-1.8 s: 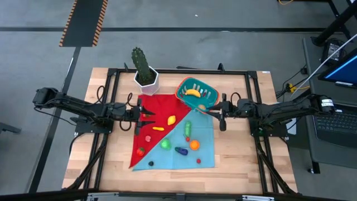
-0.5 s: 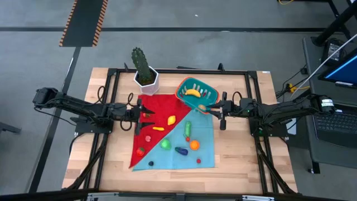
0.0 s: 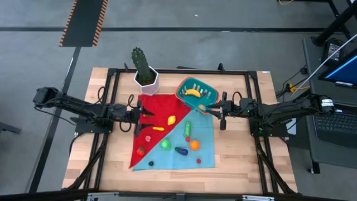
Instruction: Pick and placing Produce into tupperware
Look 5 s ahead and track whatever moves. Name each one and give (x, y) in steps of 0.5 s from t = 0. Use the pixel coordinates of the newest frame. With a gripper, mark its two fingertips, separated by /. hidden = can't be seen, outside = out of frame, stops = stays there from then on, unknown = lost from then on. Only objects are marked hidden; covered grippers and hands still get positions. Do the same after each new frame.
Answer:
robot's left gripper: (155, 116)/(155, 125) (150, 114)/(151, 122) (142, 109)/(144, 117) (142, 110)/(144, 117) (145, 113)/(146, 119) (146, 113)/(147, 120) stops

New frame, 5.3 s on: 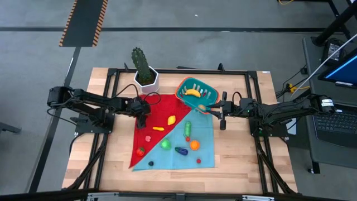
toy strawberry with green top: (146, 116) (147, 114) (147, 113) (148, 112) (149, 111) (150, 109) (154, 108) (162, 107) (171, 103) (179, 99) (186, 96)
robot's left gripper: (147, 112)/(148, 116) (148, 111)/(149, 115) (146, 107)/(147, 111) (146, 108)/(147, 112) (150, 111)/(150, 115) (151, 110)/(151, 115) (155, 106)/(155, 111) (163, 108)/(163, 112) (175, 101)/(175, 105) (188, 95)/(188, 99) (191, 92)/(192, 96)

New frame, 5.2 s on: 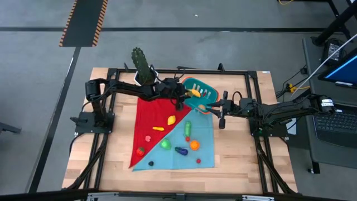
toy strawberry with green top: (189, 94) (189, 95) (191, 97) (196, 99) stops
robot's left gripper: (190, 93)/(190, 97) (188, 94)/(189, 98) (188, 92)/(189, 99) (189, 90)/(190, 97) (181, 93)/(182, 99) (172, 103)/(172, 110) (162, 108)/(162, 115) (157, 112)/(156, 118) (154, 112)/(153, 119) stops
robot's right gripper: (206, 109)/(207, 105) (206, 109)/(207, 105) (206, 109)/(207, 105) (206, 109)/(207, 105) (206, 109)/(207, 105) (206, 116)/(206, 113) (204, 122)/(204, 115) (199, 134)/(198, 123) (199, 137)/(198, 126) (196, 141)/(196, 131) (196, 145)/(197, 135)

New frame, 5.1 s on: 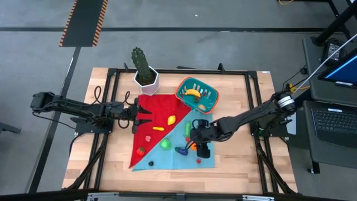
toy orange: (195, 145) hidden hidden hidden hidden hidden hidden hidden hidden hidden (183, 134)
robot's right gripper: (195, 147)/(195, 136) (194, 149)/(195, 139) (194, 149)/(195, 140) (193, 150)/(194, 140) (194, 152)/(195, 142) (194, 152)/(196, 142) (195, 151)/(196, 143) (196, 150)/(198, 142) (195, 149)/(197, 140) (190, 138)/(194, 130) (179, 138)/(183, 130)

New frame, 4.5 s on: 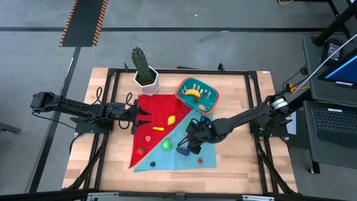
toy orange: hidden (183, 134) (192, 124) (201, 113) (203, 105) (203, 97) (202, 90) (198, 90) (196, 91) (192, 94) (190, 96)
robot's right gripper: (190, 138)/(194, 130) (179, 138)/(183, 130) (189, 130)/(192, 123) (198, 118)/(201, 110) (200, 104)/(204, 97) (198, 100)/(202, 94) (198, 94)/(202, 87) (196, 95)/(198, 88) (195, 97)/(196, 90) (193, 100)/(193, 93) (190, 103)/(189, 96)

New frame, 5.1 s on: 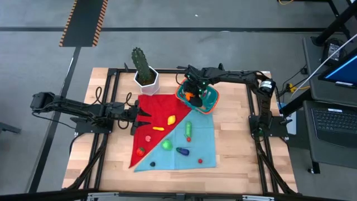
robot's left gripper: (152, 117)/(151, 123) (152, 117)/(151, 123) (152, 117)/(151, 123) (152, 117)/(151, 123) (152, 117)/(151, 123) (152, 117)/(151, 123) (152, 117)/(151, 123) (152, 117)/(151, 123) (153, 113)/(153, 119) (163, 112)/(164, 118) (171, 113)/(174, 118)
robot's right gripper: (190, 103)/(189, 96) (189, 102)/(189, 96) (189, 103)/(189, 97) (189, 104)/(189, 96) (191, 99)/(192, 91) (194, 105)/(195, 97) (201, 110)/(201, 101) stops

